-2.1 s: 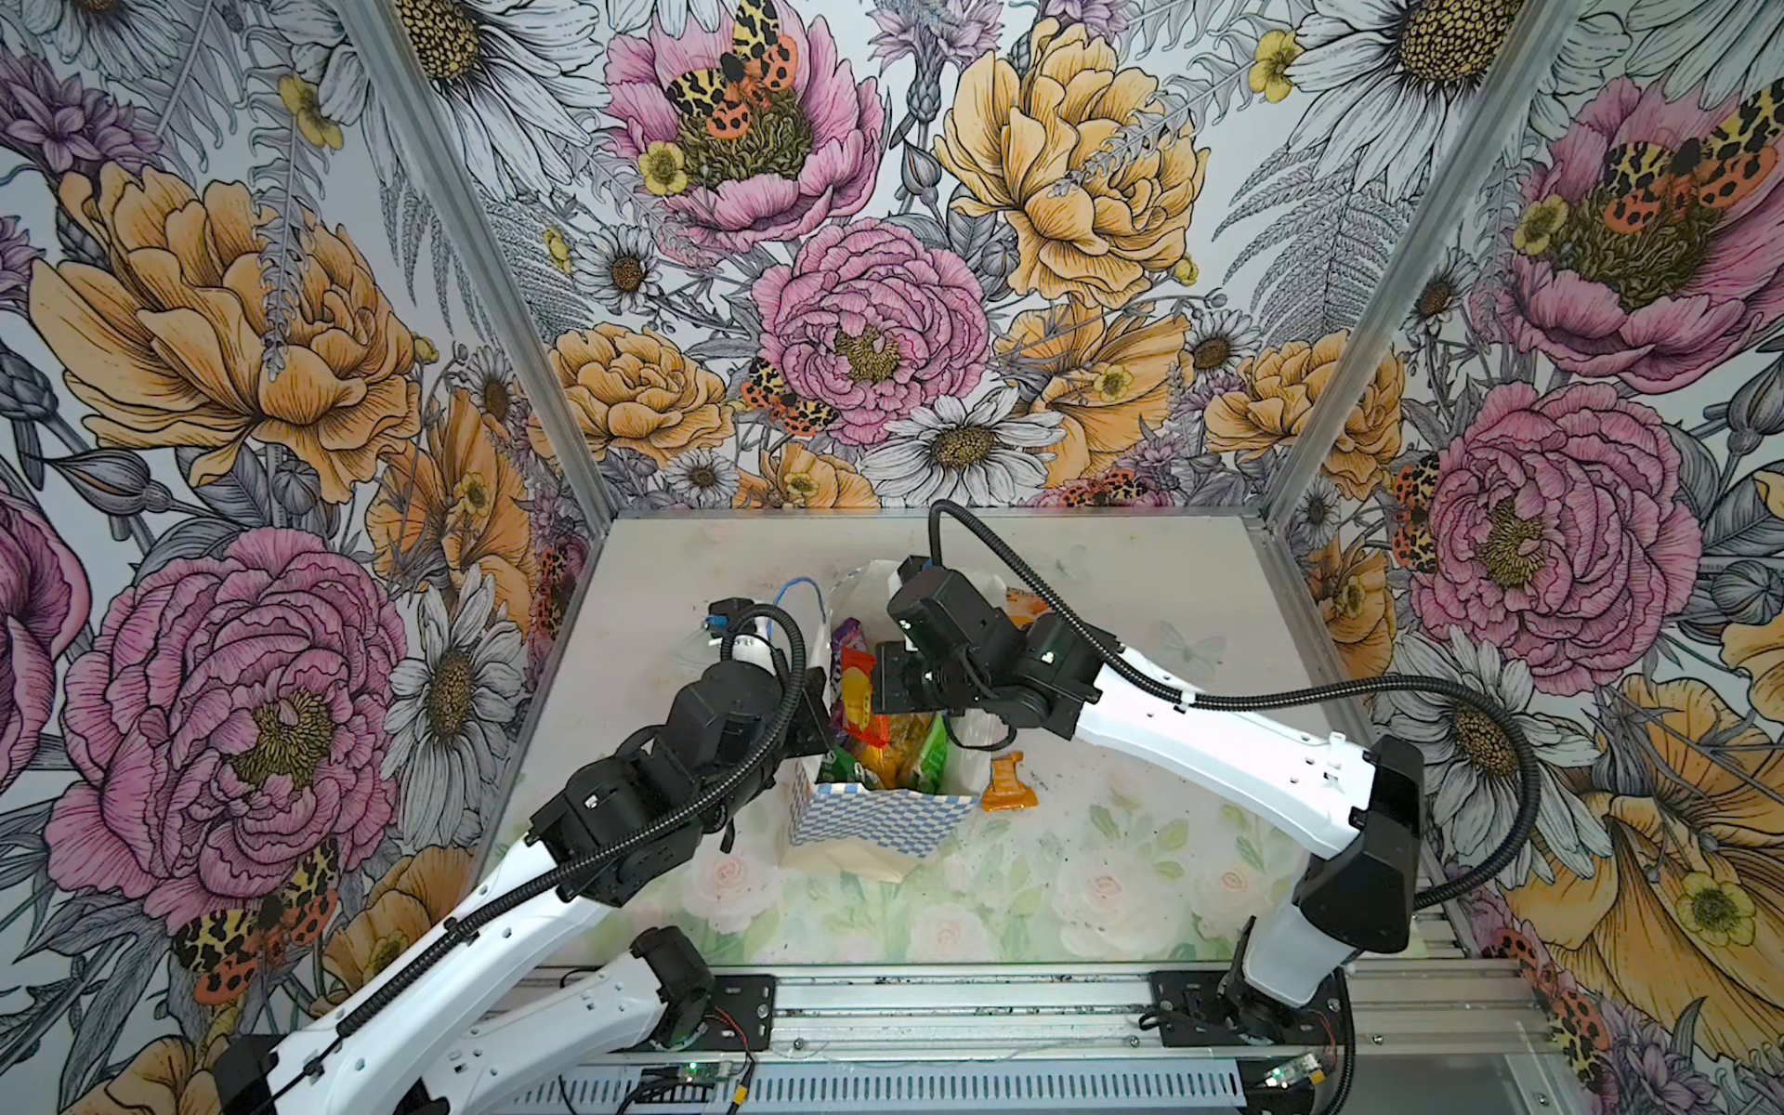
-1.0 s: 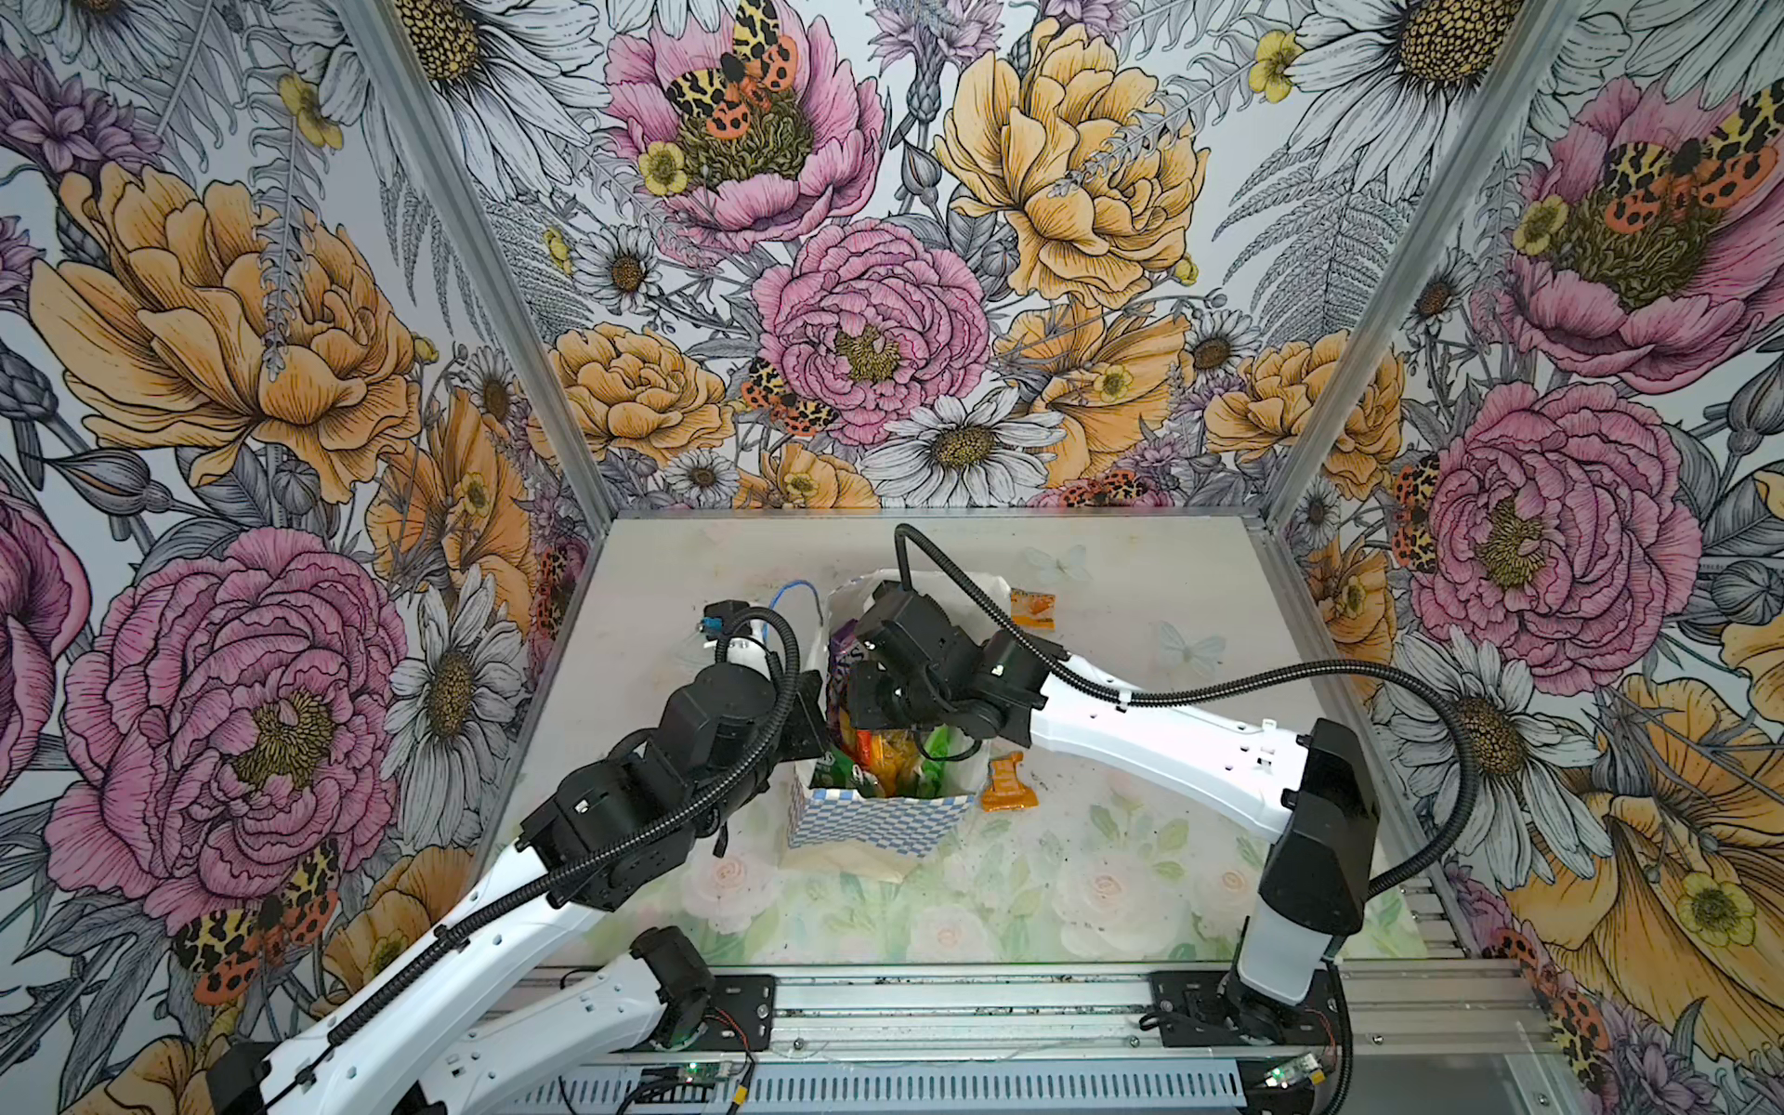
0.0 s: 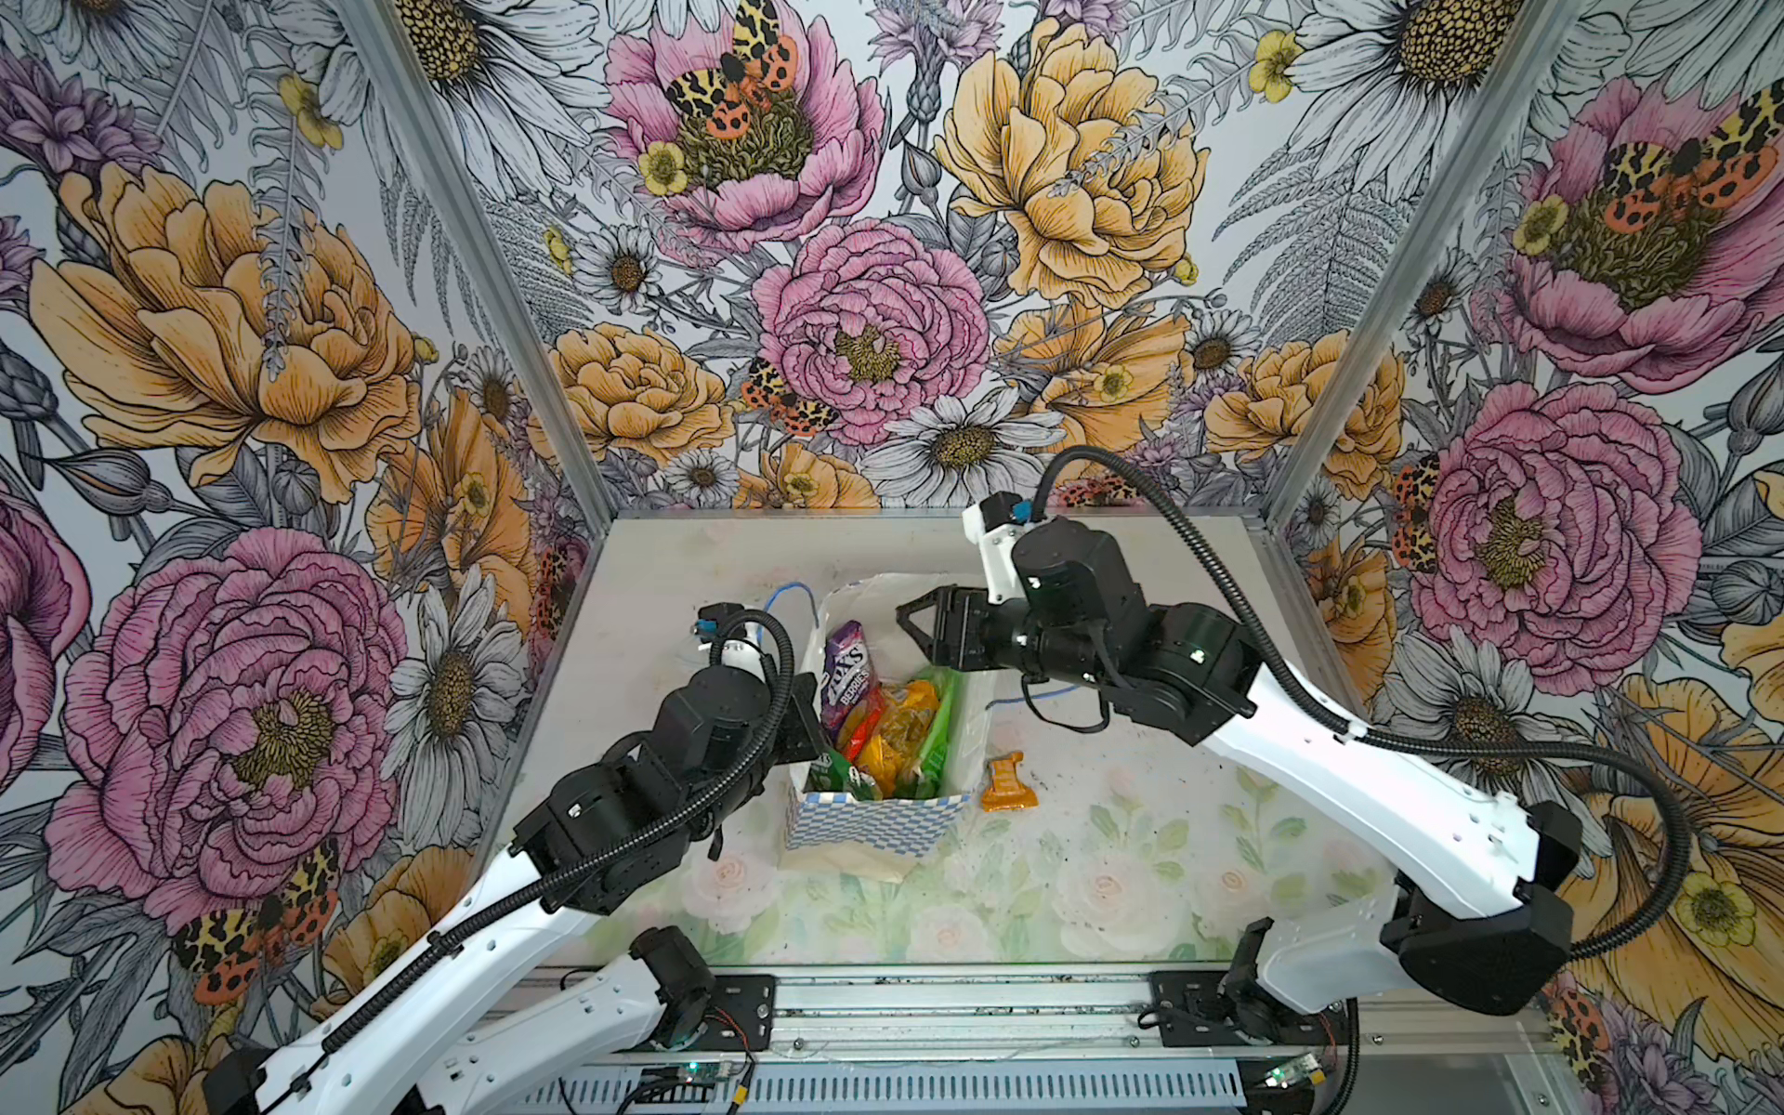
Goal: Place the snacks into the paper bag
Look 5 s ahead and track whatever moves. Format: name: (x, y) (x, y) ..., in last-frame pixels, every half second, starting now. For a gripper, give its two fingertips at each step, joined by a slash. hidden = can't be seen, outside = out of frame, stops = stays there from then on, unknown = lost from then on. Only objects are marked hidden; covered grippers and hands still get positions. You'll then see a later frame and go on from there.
orange and white snack packet: hidden (1023, 610) (1023, 610) (1023, 610) (1023, 610) (1022, 611) (1022, 614) (1035, 620) (1070, 639) (1104, 637) (1110, 600)
robot's right gripper: (904, 612)/(946, 612) (1091, 569)/(1130, 583) (1129, 617)/(1167, 648) (1082, 630)/(1116, 657) (1044, 605)/(1070, 624) (1039, 614)/(1055, 624) (1040, 633)/(1043, 634) (1061, 631)/(1064, 633) (1099, 667)/(1102, 668) (1130, 680)/(1133, 682) (1167, 606)/(1170, 608)

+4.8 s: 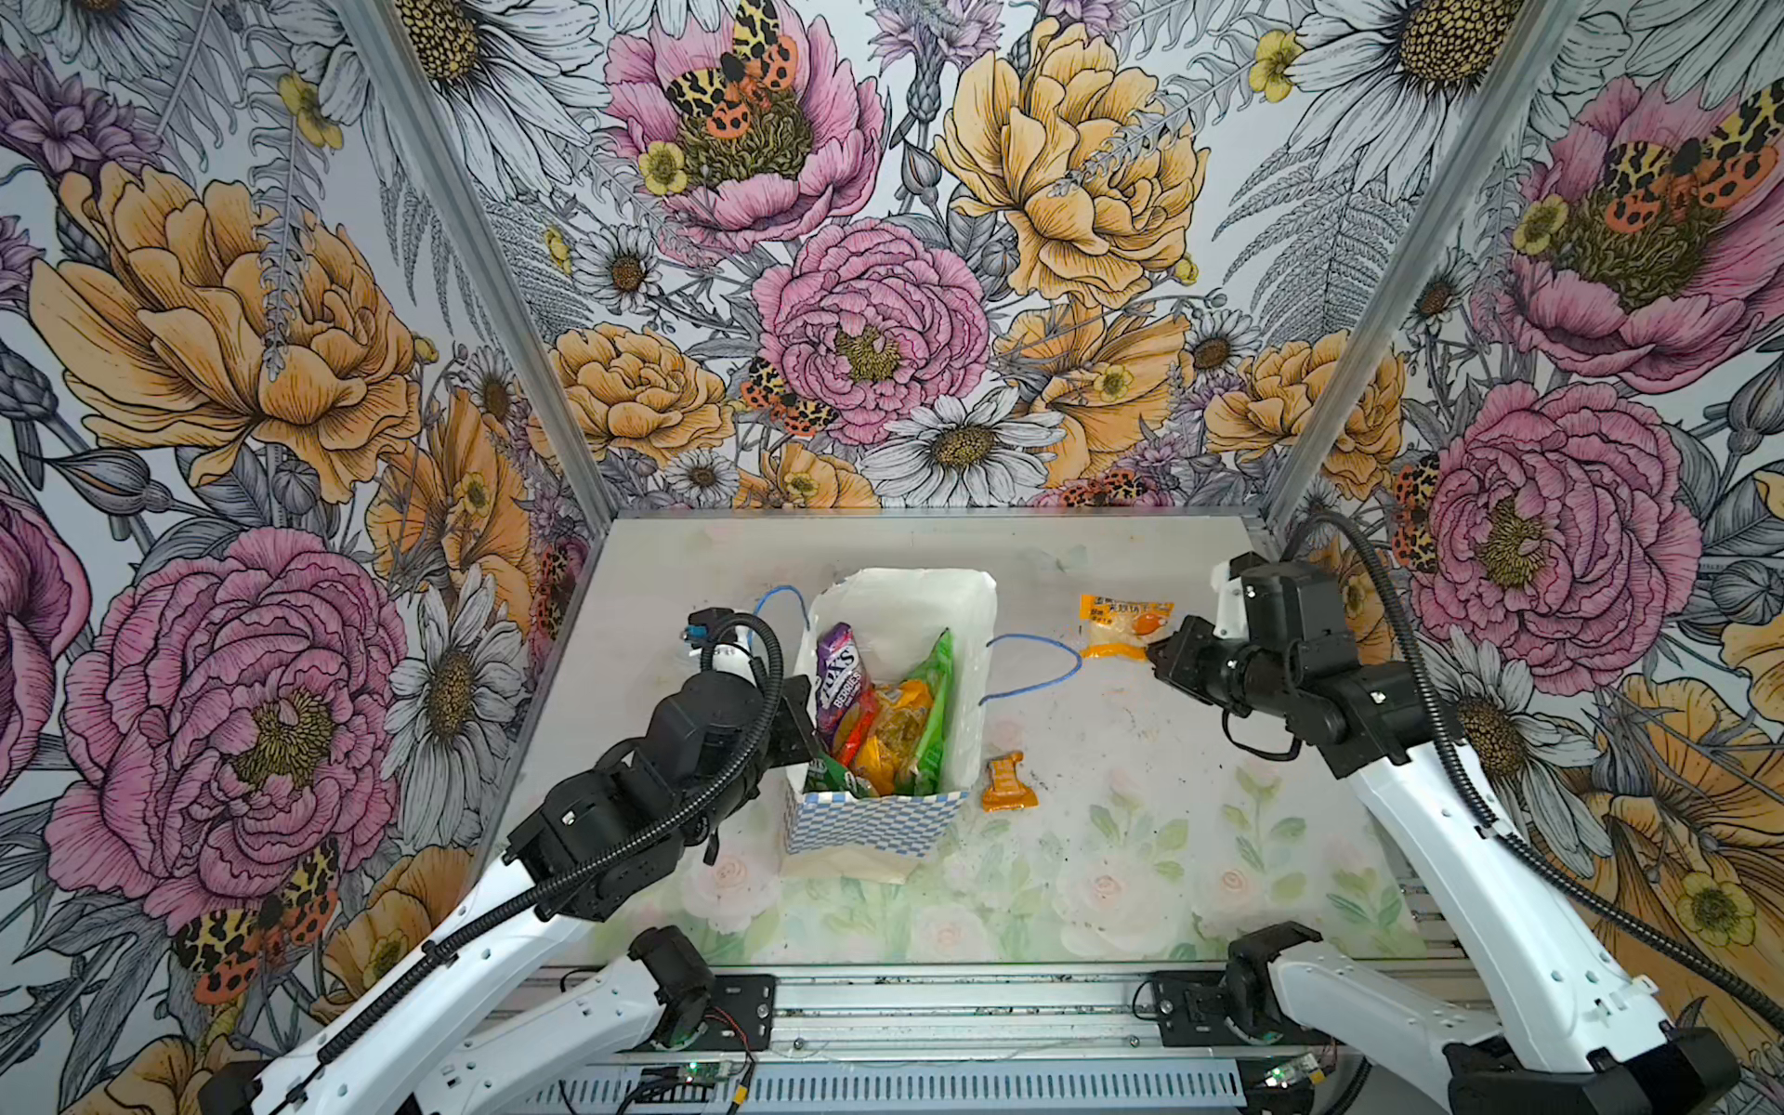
orange and white snack packet: (1123, 627) (1090, 560) (942, 622) (896, 687) (877, 725) (866, 741) (875, 758) stops
robot's right gripper: (1153, 650)/(1156, 652) (1126, 584)/(1129, 585) (992, 634)/(995, 633) (932, 695)/(935, 693) (913, 733)/(916, 731) (906, 744)/(910, 742) (892, 748)/(916, 734) (920, 705)/(954, 688) (1032, 661)/(1073, 649) (1160, 692)/(1210, 699) (1073, 769)/(1128, 777)

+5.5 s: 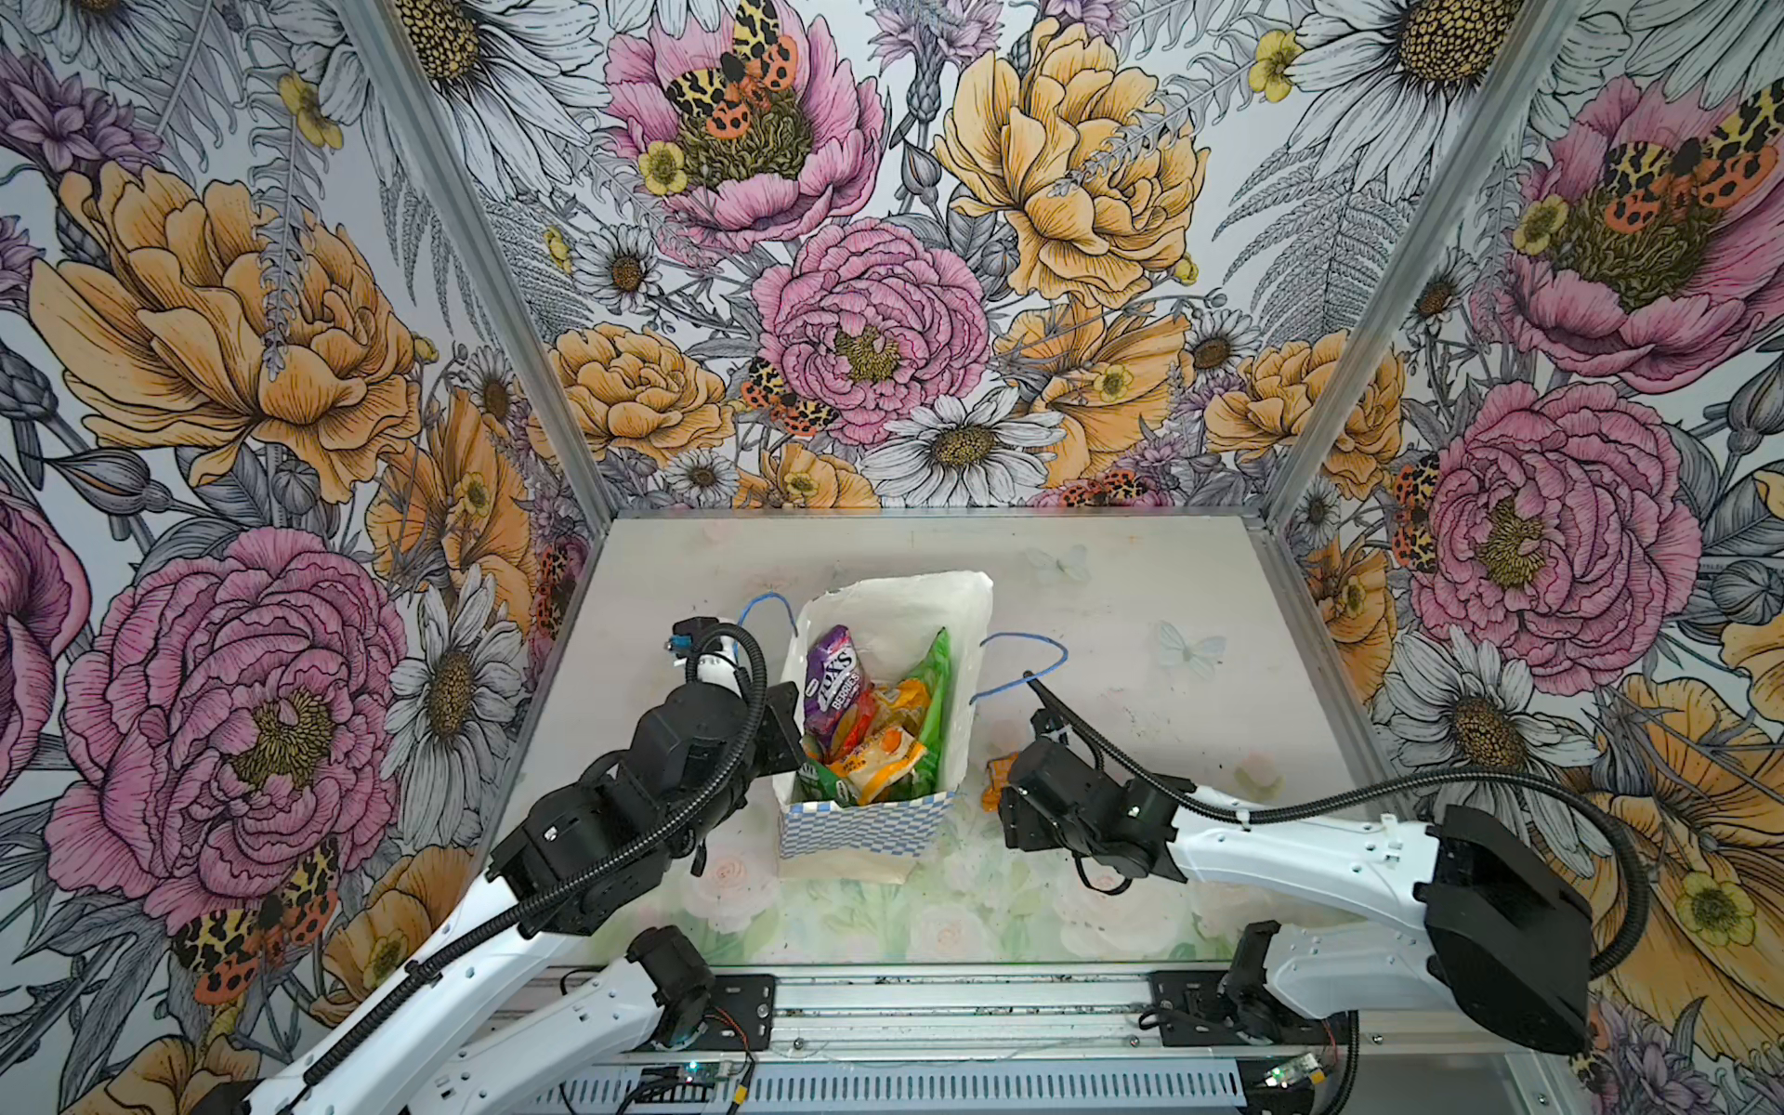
small orange snack packet: (1006, 783) hidden hidden hidden hidden (1087, 758) (1064, 684) (986, 625) (881, 702) (845, 733) hidden
robot's right gripper: (1002, 808)/(1054, 802) (986, 780)/(1036, 771) (985, 777)/(1016, 772) (991, 773)/(1012, 771) (1016, 756)/(1038, 755) (1070, 747)/(1094, 747) (1088, 629)/(1114, 631) (988, 586)/(1014, 581) (867, 671)/(891, 660) (845, 713)/(869, 701) (843, 740)/(865, 728)

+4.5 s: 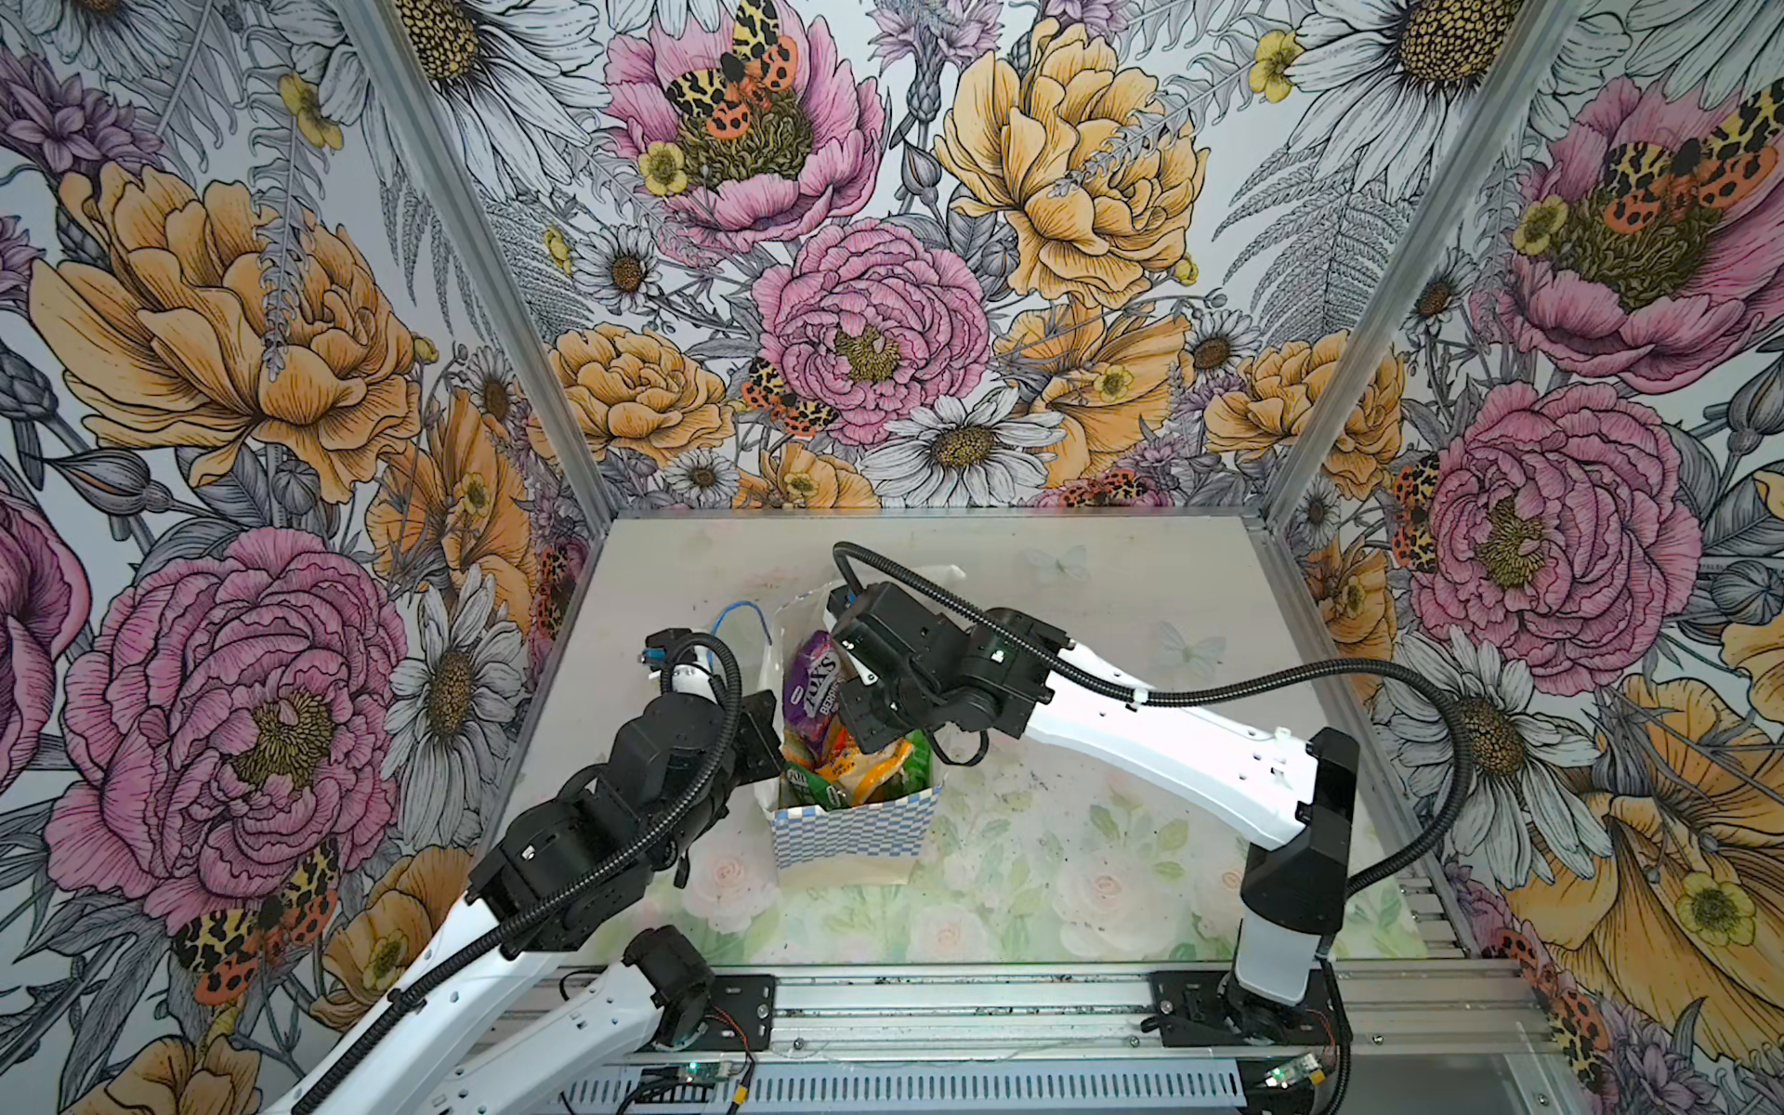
blue checkered paper bag: (861, 722) (861, 722) (861, 722) (861, 722) (861, 722) (859, 722) (859, 722) (861, 722) (913, 700) (980, 680) (1016, 675)
orange and white snack packet: (867, 764) (867, 769) (867, 769) (870, 761) (870, 761) (872, 761) (873, 760) (875, 758) (922, 729) (990, 704) (1022, 703)
small orange snack packet: (845, 733) hidden hidden (822, 753) (822, 753) (822, 753) (823, 753) (825, 753) (876, 733) (948, 715) (974, 711)
red and yellow snack packet: (842, 728) hidden hidden (845, 722) (845, 722) (847, 722) (847, 722) (847, 722) (888, 706) (960, 689) (993, 683)
robot's left gripper: (770, 698)/(771, 697) (769, 697)/(770, 697) (769, 697)/(771, 697) (770, 697)/(771, 696) (771, 695)/(772, 695) (775, 695)/(776, 695) (775, 695)/(776, 694) (775, 694)/(777, 694) (834, 672)/(836, 671) (910, 635)/(912, 634) (931, 635)/(936, 634)
robot's right gripper: (845, 713)/(869, 701) (843, 740)/(865, 728) (833, 753)/(878, 725) (896, 692)/(952, 667) (933, 699)/(990, 682) (901, 696)/(958, 687) (900, 693)/(960, 684) (908, 684)/(922, 681) (966, 648)/(968, 647) (1070, 621)/(1071, 621) (1064, 628)/(1078, 630)

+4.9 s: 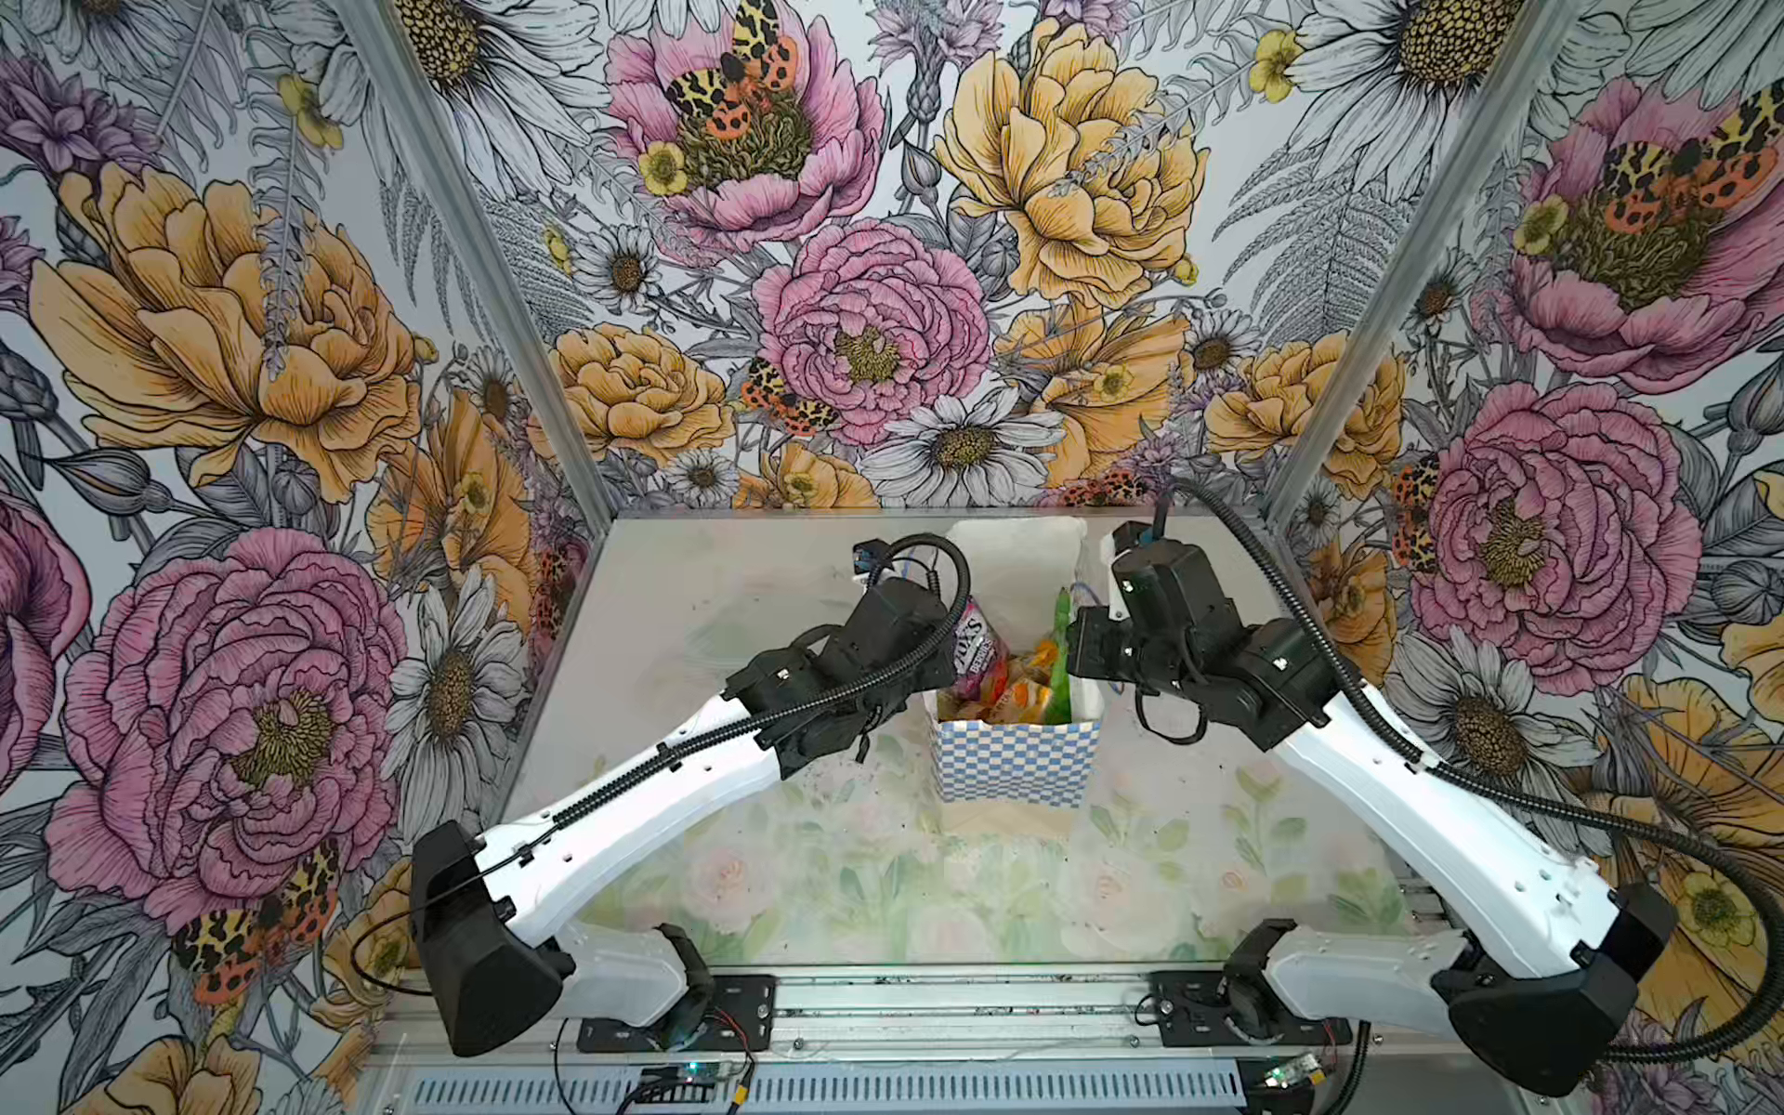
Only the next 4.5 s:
robot's left gripper: (931, 633)/(932, 633) (925, 634)/(979, 626) (897, 637)/(982, 638) (712, 676)/(793, 664) (626, 731)/(712, 694) (632, 719)/(714, 691) (662, 693)/(737, 686) (654, 660)/(728, 652) stops
robot's right gripper: (1067, 632)/(1073, 632) (1062, 622)/(1114, 631) (1074, 612)/(1128, 618) (1260, 633)/(1314, 648) (1265, 719)/(1335, 754) (1236, 732)/(1313, 769) (1226, 725)/(1310, 763) (1220, 694)/(1304, 721) (1172, 662)/(1246, 672) (1173, 648)/(1246, 660)

